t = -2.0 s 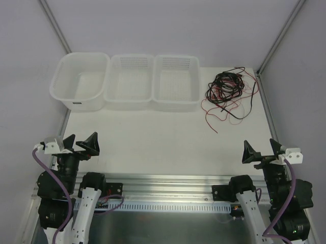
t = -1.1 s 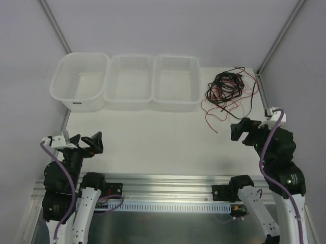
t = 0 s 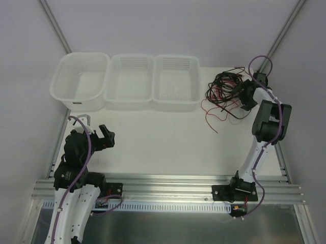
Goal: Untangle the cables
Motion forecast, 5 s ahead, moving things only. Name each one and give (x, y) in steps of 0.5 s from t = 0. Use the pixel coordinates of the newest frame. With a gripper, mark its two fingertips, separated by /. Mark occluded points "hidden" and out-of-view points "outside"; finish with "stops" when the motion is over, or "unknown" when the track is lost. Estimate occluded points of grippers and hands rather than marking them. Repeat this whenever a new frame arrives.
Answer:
coiled black cable: (228, 89) (226, 88) (227, 104) (208, 137) (170, 149) (150, 145) stops
kinked red wire: (221, 103) (221, 102) (220, 121) (203, 155) (177, 167) (166, 166) (166, 166) (166, 166) (169, 165) (183, 149) (202, 134)
thicker red wire: (231, 99) (230, 99) (228, 118) (213, 148) (192, 151) (179, 147) stops
thin pink wire: (232, 99) (230, 96) (231, 112) (213, 141) (175, 144) (152, 137) stops
robot's left gripper: (95, 135)/(113, 132) (95, 135)/(114, 132) (95, 135)/(113, 132) (96, 135)/(115, 133) (108, 135)/(124, 135) (115, 139)/(130, 137) (126, 145)/(140, 143) (128, 147)/(143, 144) (127, 150)/(142, 144) stops
robot's right gripper: (233, 95)/(241, 107) (232, 93)/(234, 95) (239, 111)/(239, 111) (227, 139)/(227, 139) (177, 146)/(177, 146) (158, 134)/(172, 128) (183, 157)/(192, 153) (175, 158)/(181, 155) (186, 156)/(186, 156) (206, 137)/(206, 137) (233, 118)/(233, 118)

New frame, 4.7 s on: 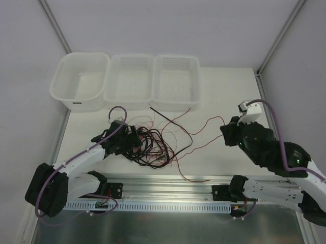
kinked red wire: (190, 140) (213, 128) (218, 123) (208, 132) (211, 126) (213, 125) (214, 126) (201, 131) (192, 130) (189, 123) (183, 112)
robot's left gripper: (127, 150)/(142, 144) (126, 150)/(141, 144) (128, 145)/(143, 140) (145, 136)/(158, 142) (176, 145)/(188, 158) (185, 150)/(196, 162) (193, 156)/(193, 156) (198, 133)/(198, 133) (197, 111)/(198, 111) (202, 91)/(202, 92) (190, 86)/(190, 86)
robot's right gripper: (222, 126)/(222, 126) (243, 110)/(243, 110) (235, 104)/(235, 104) (219, 112)/(219, 112) (234, 98)/(234, 98) (241, 96)/(241, 96) (241, 101)/(242, 101) (220, 128)/(235, 130) (209, 137)/(221, 134) (187, 140)/(195, 132) (208, 134)/(223, 130)

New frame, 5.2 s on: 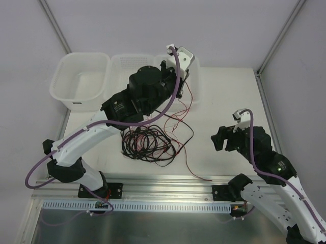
kinked red wire: (181, 107) (171, 75) (176, 65) (175, 90) (174, 96) (176, 92) (176, 90) (176, 90) (176, 90) (179, 83) (180, 86)
robot's left gripper: (188, 72)/(189, 73) (179, 17)/(181, 19) (179, 4)/(179, 4) (187, 37)/(187, 38) (174, 64)/(184, 69) (160, 68)/(178, 72) (156, 112)/(171, 114) (161, 111)/(169, 111) (165, 113)/(165, 113) (173, 81)/(173, 81) (175, 73)/(177, 73)
robot's right gripper: (212, 136)/(227, 133) (212, 140)/(227, 136) (210, 143)/(224, 138) (208, 146)/(222, 141) (206, 148)/(220, 143) stops

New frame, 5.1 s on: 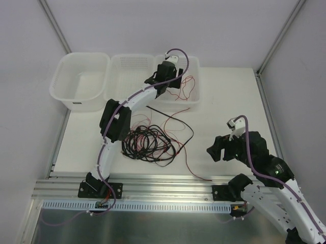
thicker red wire: (182, 144) (182, 144) (182, 144) (182, 144) (184, 141) (189, 133) (194, 124) (211, 118) (215, 120) (206, 124) (202, 127)
robot's left gripper: (167, 78)/(179, 81) (162, 62)/(180, 66) (143, 115)/(160, 119) (135, 141)/(151, 141) (134, 144)/(151, 144) (134, 146)/(151, 145) (134, 145)/(151, 144) (134, 146)/(151, 144) (136, 142)/(152, 142) (166, 131)/(177, 144) (191, 146)/(195, 162)
robot's right gripper: (208, 149)/(221, 145) (204, 151)/(217, 147) (194, 155)/(202, 151) (182, 155)/(186, 152) (183, 151)/(187, 149) (184, 151)/(184, 151) (195, 128)/(195, 128) (243, 105)/(243, 105) (240, 112)/(240, 112) (216, 109)/(216, 109) (216, 109)/(216, 109)

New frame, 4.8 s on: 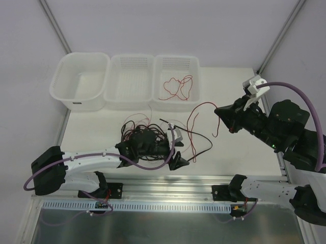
thicker red wire: (201, 127) (204, 127) (206, 127) (203, 124) (193, 114) (184, 100) (180, 95) (177, 93) (176, 93) (173, 94) (171, 94)
robot's left gripper: (184, 145)/(190, 162) (201, 151)/(205, 164) (209, 158)/(209, 159) (202, 149)/(202, 150) (195, 93)/(196, 93) (194, 59)/(194, 59) (194, 64)/(195, 64) (192, 64)/(192, 65) (193, 67)/(194, 68) (188, 65)/(188, 66) (187, 64)/(188, 65)
robot's right gripper: (216, 108)/(216, 108) (218, 109)/(218, 109) (220, 111)/(220, 111) (225, 117)/(225, 117) (208, 132)/(208, 132) (190, 120)/(190, 120) (177, 115)/(178, 114) (171, 120)/(182, 110) (167, 119)/(174, 113) (165, 119)/(172, 112) (165, 113)/(169, 110)

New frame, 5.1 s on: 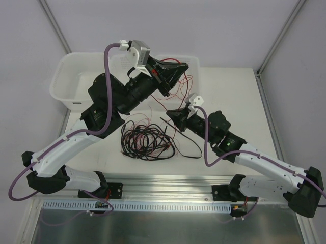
thicker red wire: (171, 94) (169, 93) (173, 81) (182, 61) (181, 64) (175, 81) (174, 80) (175, 86) (176, 87) (178, 85) (179, 83)
robot's left gripper: (187, 64)/(188, 64) (171, 62)/(184, 71) (154, 87)/(173, 97) (147, 129)/(162, 137) (143, 142)/(158, 147) (142, 144)/(157, 148) (142, 144)/(157, 148) (142, 144)/(157, 148) (142, 144)/(157, 148) (134, 141)/(150, 144) (126, 142)/(142, 143)
robot's right gripper: (167, 112)/(167, 111) (169, 113)/(169, 113) (191, 87)/(191, 87) (193, 69)/(193, 69) (183, 69)/(183, 69) (181, 85)/(181, 85) (183, 91)/(183, 91) (182, 82)/(190, 82) (181, 100)/(188, 95) (179, 115)/(184, 102) (178, 114)/(180, 101)

